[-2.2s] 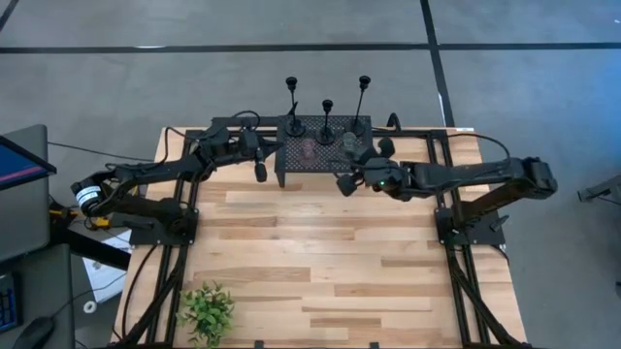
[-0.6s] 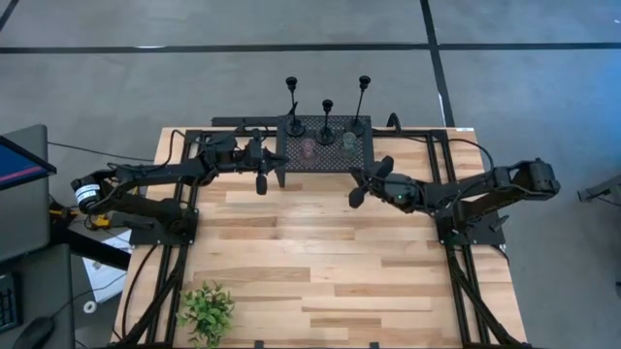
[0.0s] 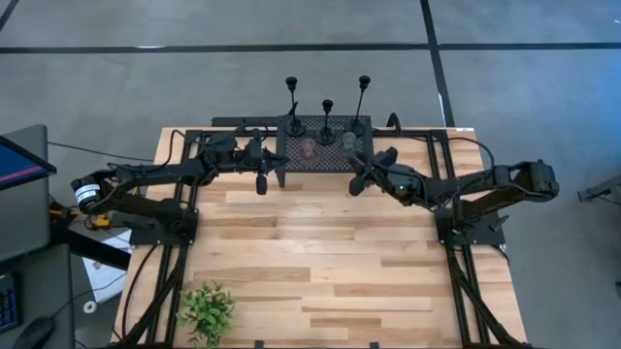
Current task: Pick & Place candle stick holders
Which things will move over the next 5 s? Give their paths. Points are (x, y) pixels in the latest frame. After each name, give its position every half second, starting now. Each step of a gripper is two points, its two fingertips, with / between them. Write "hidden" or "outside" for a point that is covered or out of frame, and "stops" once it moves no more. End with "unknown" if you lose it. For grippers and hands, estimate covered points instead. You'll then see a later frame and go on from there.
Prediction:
robot's right gripper: (349, 159)/(354, 154) (341, 151)/(353, 142) (339, 147)/(352, 138) (339, 147)/(351, 139) (341, 145)/(349, 140) (340, 148)/(347, 143) (341, 149)/(347, 145) (343, 151)/(349, 146) (342, 153)/(351, 146) (341, 158)/(353, 148) (354, 164)/(365, 153)

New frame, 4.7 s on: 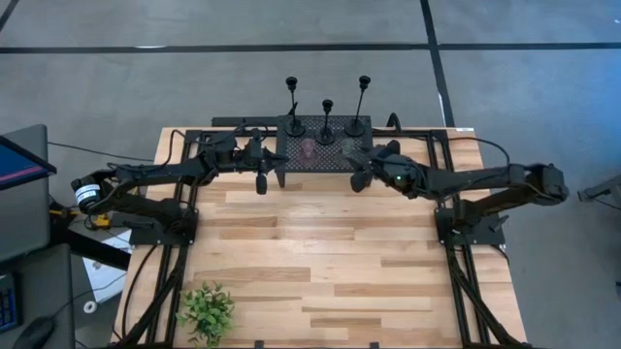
robot's left gripper: (288, 160)/(288, 160) (288, 159)/(288, 159) (283, 155)/(283, 155) (277, 159)/(277, 159) (256, 166)/(256, 166) (243, 168)/(243, 169) (235, 170)/(235, 170) stops
robot's right gripper: (347, 158)/(359, 148) (356, 170)/(362, 161) (358, 177)/(359, 176) (363, 180)/(363, 180) (387, 173)/(387, 173) (400, 169)/(400, 169) (411, 170)/(411, 170) (415, 171)/(415, 171) (402, 180)/(402, 180) (393, 197)/(393, 197) (390, 210)/(390, 210)

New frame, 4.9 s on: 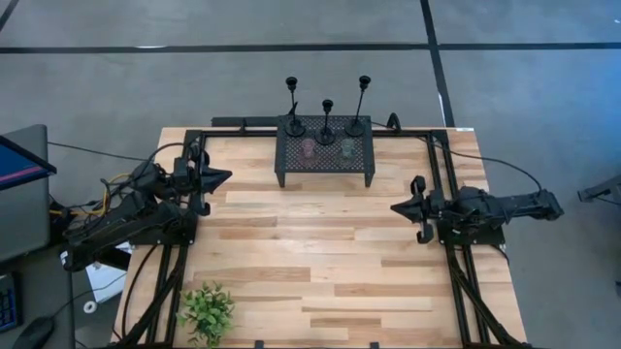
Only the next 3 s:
robot's left gripper: (235, 173)/(235, 173) (235, 173)/(235, 174) (239, 174)/(239, 174) (230, 197)/(230, 198) (246, 209)/(246, 209) (248, 217)/(248, 218) (249, 219)/(249, 219)

